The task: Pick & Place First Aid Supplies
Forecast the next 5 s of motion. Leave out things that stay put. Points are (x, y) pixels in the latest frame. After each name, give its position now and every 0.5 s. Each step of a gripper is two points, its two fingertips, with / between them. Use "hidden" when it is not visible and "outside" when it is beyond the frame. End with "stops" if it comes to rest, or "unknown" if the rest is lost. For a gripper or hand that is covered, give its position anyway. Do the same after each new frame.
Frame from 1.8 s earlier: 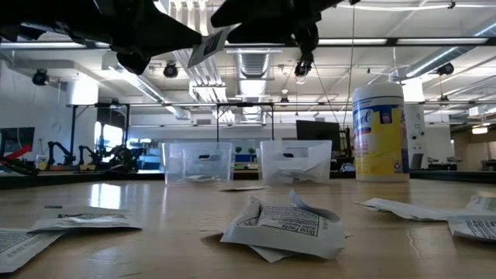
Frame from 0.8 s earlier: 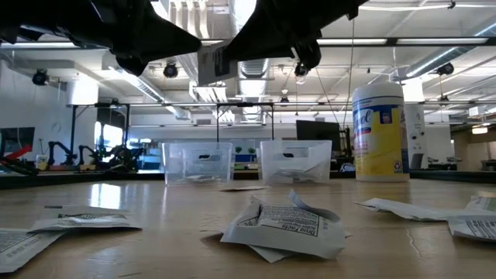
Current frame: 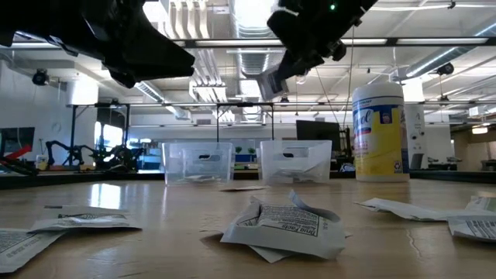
white medicine packet with dark label: (272, 83) (284, 118) (296, 146) (296, 153) (297, 160) (297, 166) stops
robot's left gripper: (190, 71)/(192, 62) (184, 89)/(185, 82) (182, 93)/(183, 85) (180, 96)/(181, 88) (176, 104)/(177, 96) (174, 106)/(172, 99) (192, 92)/(186, 92) (216, 118)/(215, 122) (231, 159)/(234, 167) (232, 170)/(240, 173) (234, 173)/(240, 176)
robot's right gripper: (277, 80)/(277, 80) (287, 112)/(287, 112) (297, 131)/(298, 131) (295, 120)/(303, 122) (308, 78)/(312, 85) (350, 56)/(350, 65) (350, 56)/(350, 64) (347, 57)/(347, 64) (348, 60)/(348, 66) (346, 63)/(347, 69) (344, 62)/(345, 67)

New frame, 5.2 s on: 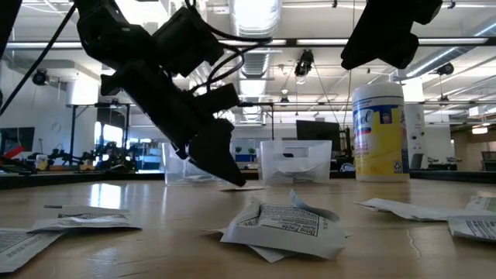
white wrapped bandage strip: (243, 188) (246, 188) (258, 186) (254, 186) (253, 188) (254, 189) (256, 190) (258, 190) (260, 190) (258, 180) (252, 152)
robot's left gripper: (233, 178)/(240, 182) (228, 187)/(234, 191) (228, 192)/(228, 192) (216, 205)/(216, 205) (202, 218)/(202, 218) (205, 216)/(205, 216) (206, 215)/(206, 215) (215, 209)/(215, 209) (220, 204)/(220, 204) (221, 202)/(221, 202) (213, 171)/(212, 172)
robot's right gripper: (344, 62)/(345, 67) (344, 62)/(344, 67) (344, 61)/(344, 68) (345, 66)/(345, 72) (327, 73)/(328, 84) (307, 118)/(317, 133) (294, 159)/(305, 169) (276, 183)/(288, 193) (275, 185)/(283, 192) (278, 187)/(278, 187) (280, 170)/(280, 170)

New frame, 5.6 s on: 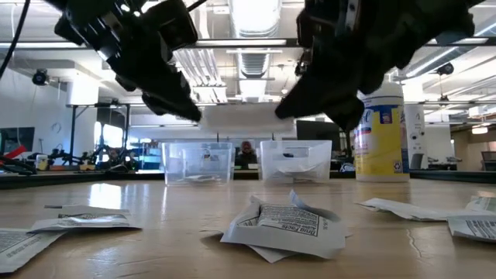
white wrapped bandage strip: (246, 119) (224, 81) (223, 84) (223, 88) (214, 104) (205, 121) (201, 141) (200, 164) (200, 177) stops
robot's left gripper: (196, 118)/(188, 106) (204, 96)/(192, 76) (200, 85)/(199, 84) (198, 89)/(198, 89) (199, 91)/(199, 91) (189, 107)/(189, 107) (191, 138)/(191, 138) (189, 136)/(193, 136) (190, 103)/(194, 100) (171, 69)/(166, 60) (122, 61)/(110, 43)
robot's right gripper: (277, 115)/(277, 115) (256, 80)/(256, 80) (258, 83)/(258, 83) (261, 80)/(263, 90) (302, 59)/(303, 76) (309, 88)/(311, 100) (309, 88)/(310, 97) (318, 83)/(319, 92) (345, 38)/(343, 49) (348, 9)/(345, 22) outside

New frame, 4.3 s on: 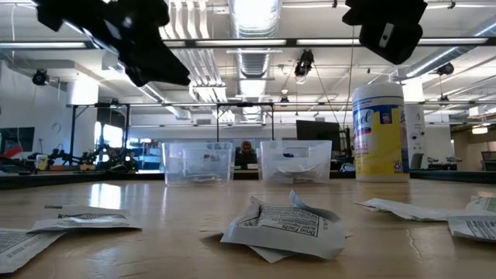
torn white Drug Facts packet: (284, 227) (284, 227) (284, 227) (284, 227) (284, 227) (284, 227) (284, 227) (287, 227) (291, 201) (296, 157) (301, 114)
robot's left gripper: (187, 81)/(187, 75) (137, 56)/(126, 42) (111, 77)/(100, 61) (93, 94)/(81, 79) (88, 99)/(76, 85) (90, 98)/(79, 84) (91, 98)/(80, 85) (92, 98)/(80, 85) (92, 98)/(80, 85) (92, 98)/(80, 85) (98, 98)/(88, 85)
robot's right gripper: (350, 9)/(348, 21) outside outside outside (328, 30)/(335, 58) (285, 101)/(298, 121) (278, 163)/(291, 174) (295, 190)/(306, 197) (295, 213)/(306, 217) (299, 217)/(302, 218) (301, 124)/(303, 126)

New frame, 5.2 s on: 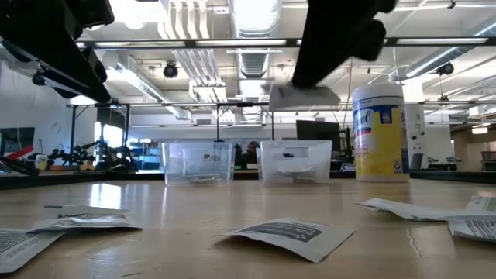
torn white Drug Facts packet: (303, 96) (300, 105) (298, 115) (295, 124) (296, 143) (296, 164) (296, 169) stops
robot's left gripper: (105, 95)/(96, 83) (108, 90)/(100, 76) (107, 89)/(99, 75) (104, 85)/(95, 71) (114, 80)/(107, 66) (112, 80)/(104, 66) (112, 81)/(103, 66) (105, 88)/(103, 58) (79, 143)/(77, 105) (50, 190)/(51, 153) (50, 219)/(53, 187)
robot's right gripper: (300, 85)/(301, 86) (285, 25)/(286, 25) (287, 66)/(288, 66) (297, 118)/(298, 118) (301, 136)/(302, 136) (300, 137)/(303, 137) (294, 109)/(300, 114) (299, 53)/(303, 59) (308, 39)/(310, 45) stops

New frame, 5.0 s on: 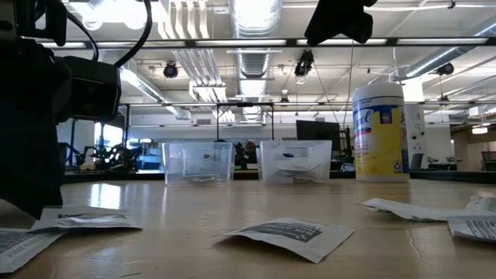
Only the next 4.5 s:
white medicine packet with dark label: (85, 219) (89, 221) (94, 219) (117, 189) (165, 99) (204, 63) (216, 61) (220, 60) (223, 57) (231, 42)
robot's left gripper: (50, 219)/(53, 187) (56, 237)/(60, 204) (53, 223)/(53, 219) (89, 196)/(89, 196) (140, 105)/(140, 105) (180, 60)/(180, 60) (193, 68)/(193, 68) (195, 68)/(195, 68) (199, 61)/(199, 61) (211, 45)/(211, 45)
robot's right gripper: (308, 38)/(310, 43) (306, 38)/(309, 45) (307, 39)/(309, 43) (317, 23)/(318, 28) outside/(319, 1) outside/(302, 3) (259, 11)/(261, 30) (248, 8)/(250, 22) (246, 17)/(250, 32) (243, 24)/(248, 38)

